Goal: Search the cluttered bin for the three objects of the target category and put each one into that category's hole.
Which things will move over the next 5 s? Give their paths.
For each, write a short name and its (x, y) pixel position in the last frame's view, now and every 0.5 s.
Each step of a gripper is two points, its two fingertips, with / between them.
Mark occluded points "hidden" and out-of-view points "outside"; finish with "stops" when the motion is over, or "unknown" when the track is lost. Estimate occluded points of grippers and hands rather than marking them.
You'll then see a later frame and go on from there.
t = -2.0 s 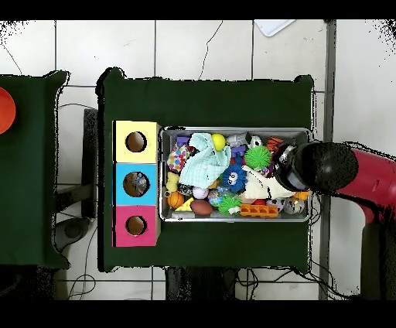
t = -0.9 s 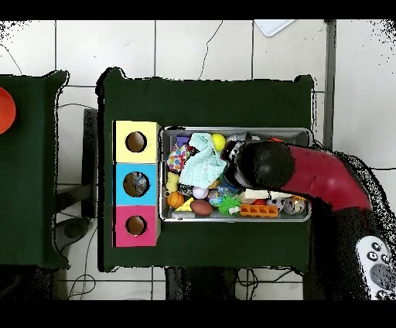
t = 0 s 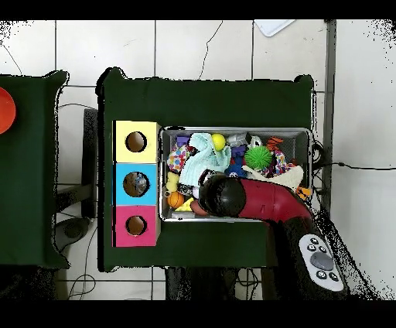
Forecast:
green spiky ball with eyes: hidden hidden hidden hidden hidden hidden (230, 205) (231, 202) (233, 198) (235, 195) (236, 194)
blue spiky ball: (235, 178) (235, 178) (235, 178) (236, 172) (237, 170) (237, 170) (238, 169) (238, 166) stops
cream cloth: (272, 183) (272, 183) (272, 183) (273, 183) (273, 183) (273, 183) (273, 183) (276, 177) (280, 172) stops
gripper: (213, 175)/(225, 180) (219, 190)/(230, 195) (229, 194)/(239, 200) (230, 195)/(240, 201) (228, 196)/(237, 201) (229, 195)/(238, 201) (233, 195)/(243, 201) (236, 192)/(245, 198) (245, 189)/(245, 189) (251, 182)/(251, 182) (259, 180)/(261, 182)

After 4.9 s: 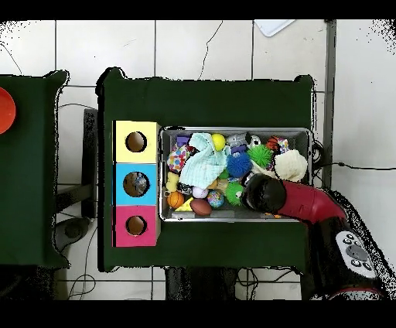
gripper: (257, 181)/(259, 182) (264, 173)/(274, 180) (264, 171)/(274, 178) (251, 169)/(261, 176) (236, 177)/(246, 183) (235, 184)/(245, 190) (241, 194)/(250, 201) (244, 193)/(249, 197) (248, 193)/(248, 193) (248, 192)/(248, 192) (247, 196)/(247, 196)

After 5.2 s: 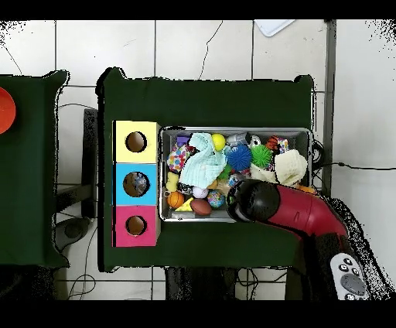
green spiky ball with eyes: (239, 194) hidden (239, 189) hidden hidden (177, 160) (174, 165) stops
gripper: (249, 196)/(249, 196) (256, 193)/(256, 193) (253, 190)/(253, 190) (234, 170)/(234, 170) (208, 152)/(210, 154) (200, 138)/(211, 145) (214, 143)/(225, 151) (244, 159)/(254, 168) (260, 171)/(269, 181) (252, 175)/(260, 184) (246, 182)/(255, 191)

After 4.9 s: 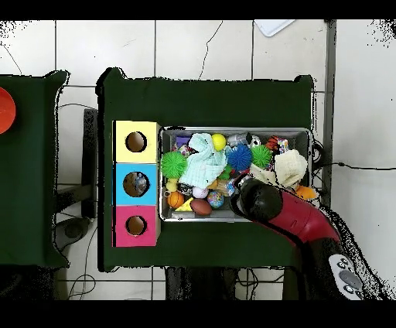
clear plastic bottle with blue label: (231, 188) (231, 188) (231, 188) (231, 186) (233, 185) (237, 183) stops
gripper: (246, 182)/(255, 190) (246, 190)/(255, 198) (241, 195)/(249, 202) (233, 193)/(242, 199) (239, 189)/(245, 194) (245, 187)/(245, 187) (246, 187)/(246, 187) (246, 187)/(246, 187) (247, 194)/(247, 194) (250, 194)/(250, 194) (245, 187)/(255, 196)

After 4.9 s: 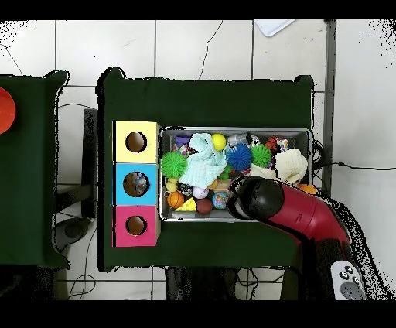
clear plastic bottle with blue label: (238, 182) (238, 182) (238, 182) (238, 182) hidden (238, 189) (238, 192) (238, 194) (239, 192) stops
gripper: (247, 190)/(253, 194) (245, 186)/(254, 195) (243, 179)/(252, 187) (238, 180)/(247, 188) (228, 186)/(237, 193) (228, 190)/(237, 196) (232, 192)/(241, 198) (235, 194)/(244, 201) (239, 196)/(241, 198) (252, 199)/(252, 199) (254, 198)/(254, 198)

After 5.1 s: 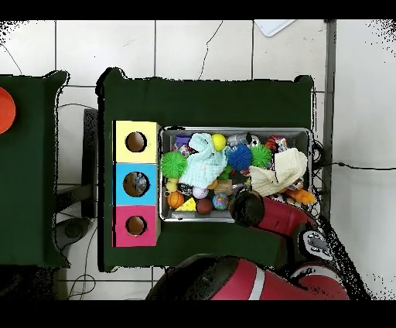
gripper: (253, 196)/(255, 198) (252, 193)/(261, 199) (257, 191)/(266, 197) (263, 190)/(273, 198) (261, 180)/(272, 189) (252, 168)/(261, 177) (240, 170)/(249, 178) (230, 176)/(240, 183) (227, 188)/(235, 194) (231, 189)/(240, 196) (240, 186)/(248, 193)

